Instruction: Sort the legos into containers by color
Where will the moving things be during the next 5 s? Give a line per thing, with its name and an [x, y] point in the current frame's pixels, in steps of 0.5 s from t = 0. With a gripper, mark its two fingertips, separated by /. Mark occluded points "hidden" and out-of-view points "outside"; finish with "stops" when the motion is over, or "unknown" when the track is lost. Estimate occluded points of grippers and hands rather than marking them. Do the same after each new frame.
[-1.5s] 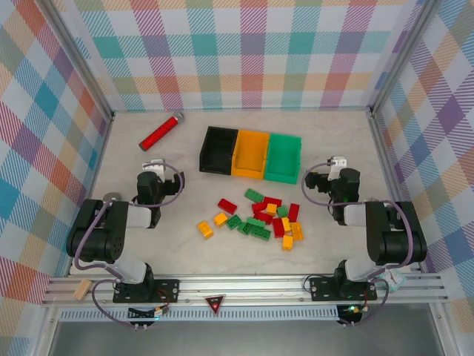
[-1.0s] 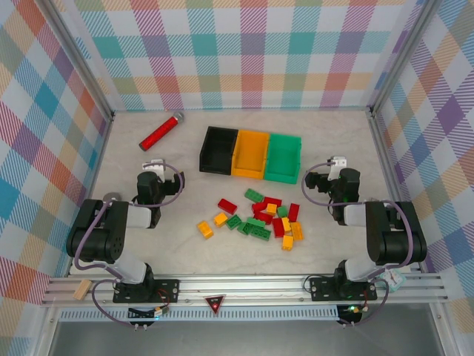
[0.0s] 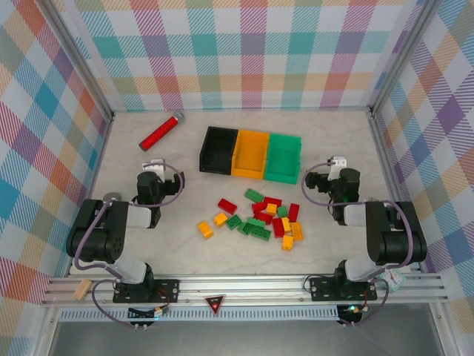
red lego brick: [293, 212] [293, 212] [293, 212] [293, 212] [293, 212] [293, 212] [293, 212] [295, 212] [294, 175] [277, 157] hidden
robot's left gripper: [153, 174]/[177, 173] [147, 151]/[172, 147] [161, 167]/[184, 159] [163, 198]/[185, 189] [162, 205]/[185, 196] stops
robot's right gripper: [311, 171]/[335, 170] [319, 147]/[345, 148] [297, 176]/[315, 183] [283, 205]/[299, 210] [283, 203]/[300, 206] [286, 208]/[303, 211] [289, 210]/[301, 213] [293, 210]/[299, 211] [292, 176]/[298, 178] [279, 143]/[293, 146] [263, 185]/[277, 184]

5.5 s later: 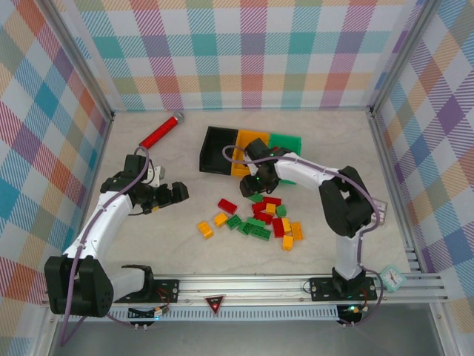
green lego brick: [254, 196] [254, 196] [254, 196] [248, 178] [242, 151] [247, 154] stops
robot's right gripper: [247, 193]/[260, 189] [246, 195]/[257, 191] [245, 201]/[256, 196] [242, 182]/[250, 179] [238, 156]/[250, 153] [256, 190]/[268, 188] [266, 215]/[279, 214] [262, 208]/[275, 207] [264, 206]/[276, 204] [264, 203]/[277, 202] [266, 206]/[274, 205]

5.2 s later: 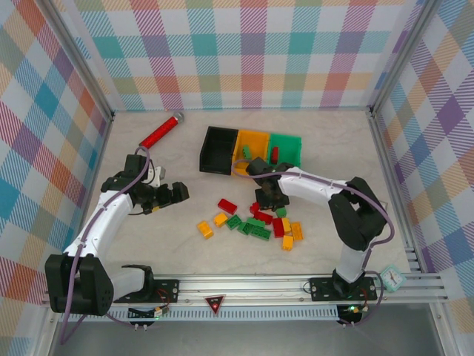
yellow lego brick: [205, 229] [205, 229] [205, 229] [205, 229] [205, 229] [205, 229] [205, 229] [206, 230] [209, 209] [213, 183] [217, 156]
robot's left gripper: [162, 206]/[185, 197] [162, 206]/[185, 197] [162, 206]/[185, 197] [162, 206]/[185, 198] [173, 210]/[195, 201] [189, 234]/[211, 230] [194, 228]/[215, 228] [200, 231]/[212, 229] [198, 227]/[205, 226] [210, 166]/[216, 164] [214, 156]/[220, 156]
robot's right gripper: [266, 206]/[274, 205] [232, 162]/[241, 161] [216, 153]/[228, 150] [244, 172]/[258, 169] [276, 200]/[291, 198] [290, 190]/[304, 191] stops

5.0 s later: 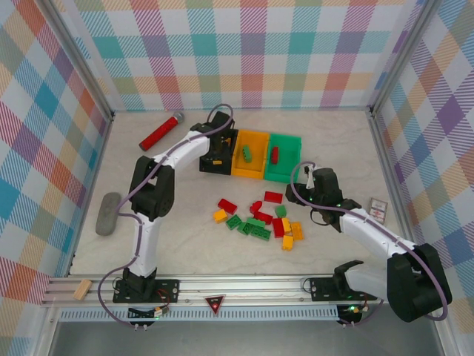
red lego brick: [275, 155] [271, 157] [267, 159] [264, 161] [263, 162] [265, 161] [268, 158] [270, 156] [270, 156] [270, 156] hidden
green lego brick: [247, 154] [242, 158] [238, 162] [235, 165] [233, 168] [234, 167] [237, 163] stops
small yellow lego brick: [226, 143] [221, 151] hidden hidden [205, 166] [207, 164] [210, 160] [212, 156] stops
yellow lego brick: [217, 156] hidden hidden [207, 177] [207, 179] [208, 178] [210, 173] [212, 170] stops
red lego brick: [273, 197] [273, 197] [273, 197] [273, 197] [273, 197] [273, 197] [273, 197] [271, 197] [270, 197] [277, 201] [289, 197]
black bin: [218, 151] [214, 158] [209, 164] [206, 168] [205, 169] [207, 168] [211, 163] [213, 159] stops
yellow bin: [250, 154] [247, 159] [243, 162] [240, 165] [240, 167] [241, 166] [243, 162] stops
green bin: [283, 158] [280, 160] [277, 162] [274, 164] [273, 165] [274, 164] [277, 161] stops
robot's left gripper: [214, 156]/[220, 156] [210, 169]/[215, 169] [201, 169]/[213, 169] [198, 173]/[213, 171] [184, 198]/[200, 196] [185, 203]/[199, 200] [195, 186]/[208, 184] [192, 186]/[205, 184] [193, 194]/[206, 192] stops
robot's right gripper: [289, 189]/[302, 190] [289, 189]/[302, 190] [289, 189]/[302, 190] [285, 192]/[298, 193] [274, 199]/[287, 199] [272, 201]/[288, 201] [267, 197]/[283, 196] [262, 199]/[280, 195] [261, 198]/[278, 194] [265, 202]/[281, 199] [264, 166]/[281, 163]

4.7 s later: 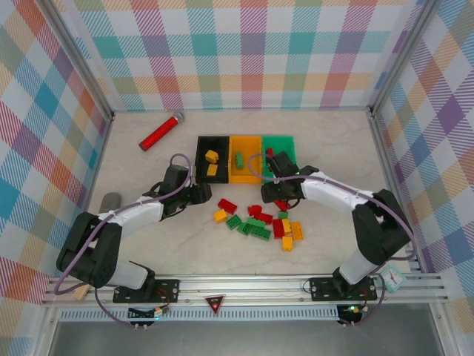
red lego brick: [281, 203] [293, 192] hidden hidden hidden hidden hidden [280, 172] stops
robot's right gripper: [267, 196]/[283, 193] [265, 163]/[282, 161] [285, 198]/[304, 198] [282, 195]/[304, 197] [285, 192]/[300, 194] [284, 178]/[300, 180] [268, 159]/[288, 158] [273, 196]/[294, 195] [292, 229]/[311, 232] [293, 233]/[309, 236] [298, 229]/[303, 230]

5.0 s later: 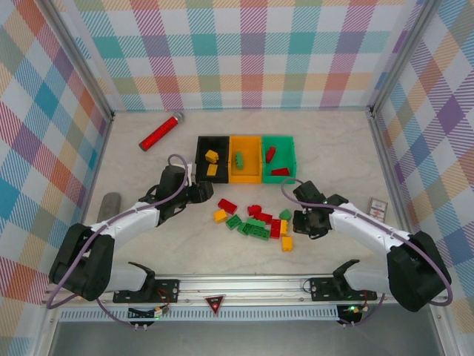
yellow lego brick: hidden [263, 184] [211, 158] [207, 163] stops
green lego brick: [256, 222] [256, 222] [256, 222] [256, 222] [256, 222] [256, 222] [256, 223] [255, 224] [254, 225] [253, 224] [246, 191]
robot's left gripper: [198, 189]/[211, 188] [190, 190]/[204, 188] [186, 189]/[199, 186] [190, 189]/[203, 186] [198, 189]/[210, 187] stops
robot's right gripper: [298, 229]/[303, 229] [260, 193]/[264, 193] [209, 158]/[213, 157] [212, 169]/[223, 166] [233, 194]/[245, 191] [257, 211]/[270, 209] [249, 225]/[261, 218] [248, 226]/[258, 219] [250, 224]/[258, 218] [249, 221]/[254, 218] [243, 185]/[249, 183]

